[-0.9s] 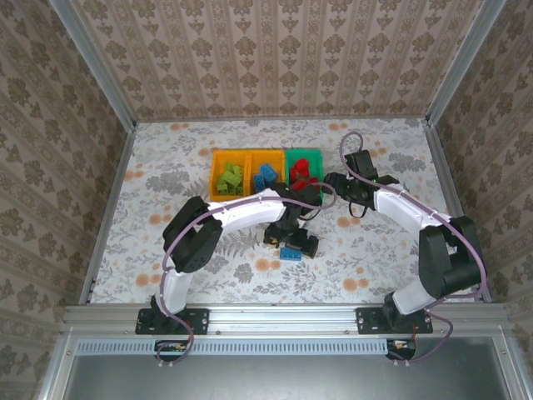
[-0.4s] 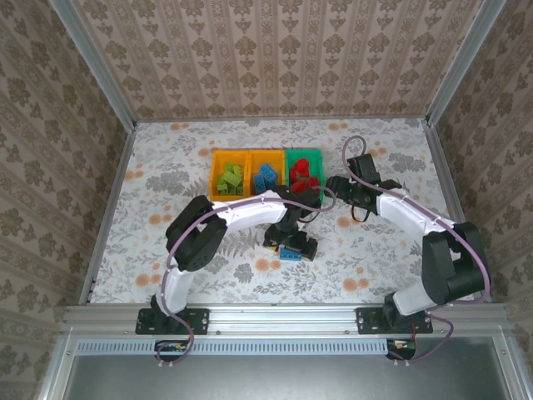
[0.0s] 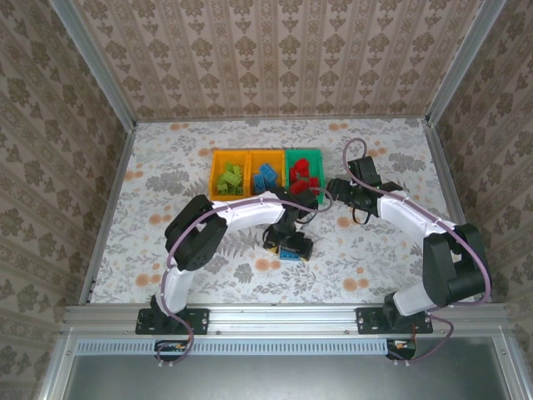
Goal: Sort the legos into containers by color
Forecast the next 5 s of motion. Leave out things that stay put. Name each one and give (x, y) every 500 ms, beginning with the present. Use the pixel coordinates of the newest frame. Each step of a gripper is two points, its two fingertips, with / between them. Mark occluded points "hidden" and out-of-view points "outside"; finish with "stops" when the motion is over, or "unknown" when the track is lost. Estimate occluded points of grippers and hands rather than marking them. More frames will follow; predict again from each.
long blue lego brick: (291, 254) (283, 248) hidden (261, 170) stops
small blue lego brick: (304, 221) (304, 221) (304, 221) hidden hidden hidden hidden hidden (276, 188) stops
robot's left gripper: (277, 252)/(301, 259) (275, 248)/(293, 252) (253, 187)/(271, 187) (253, 171)/(272, 170) (250, 169)/(276, 167) (238, 165)/(263, 161) (225, 174)/(250, 168) (211, 178)/(237, 171) (203, 180)/(230, 173) (171, 186)/(200, 182) (163, 190)/(192, 191)
robot's right gripper: (333, 191)/(355, 198) (333, 195)/(355, 201) (310, 216)/(330, 213) (295, 223)/(315, 216) (298, 224)/(314, 218) (296, 219)/(303, 216) (265, 168)/(273, 167) (261, 171)/(279, 172) (281, 169)/(309, 167) (360, 188)/(390, 190) (365, 181)/(395, 184)

